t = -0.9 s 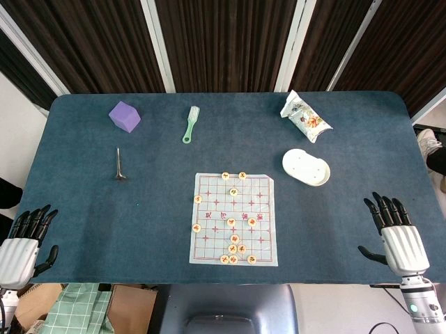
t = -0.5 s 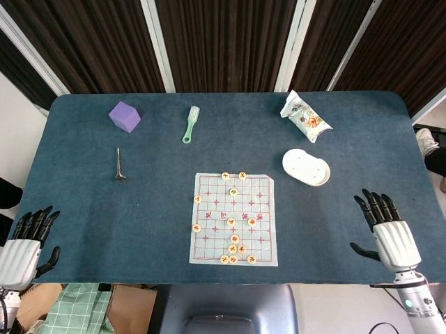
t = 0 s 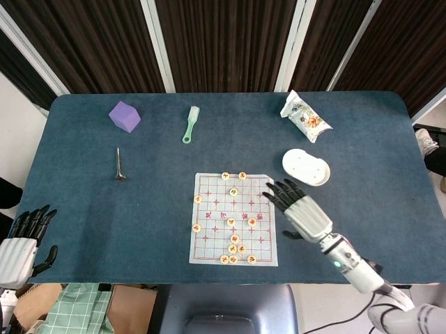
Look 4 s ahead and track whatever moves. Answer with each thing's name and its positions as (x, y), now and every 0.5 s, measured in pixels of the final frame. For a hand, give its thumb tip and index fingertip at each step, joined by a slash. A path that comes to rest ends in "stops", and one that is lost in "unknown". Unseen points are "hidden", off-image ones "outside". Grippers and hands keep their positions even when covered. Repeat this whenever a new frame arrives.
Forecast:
round wooden Chinese chess piece: (231, 222) (231, 222) (231, 222) (231, 222) (232, 221) (234, 212) stops
left robot hand: (55, 246)/(56, 211) (49, 246)/(49, 210) stops
right robot hand: (283, 232)/(263, 193) (246, 230)/(231, 208) (236, 228)/(225, 212) (233, 228)/(223, 213) (233, 227)/(225, 214) (235, 218)/(228, 205) (236, 216)/(229, 202) (236, 216)/(226, 198) (284, 224)/(272, 189)

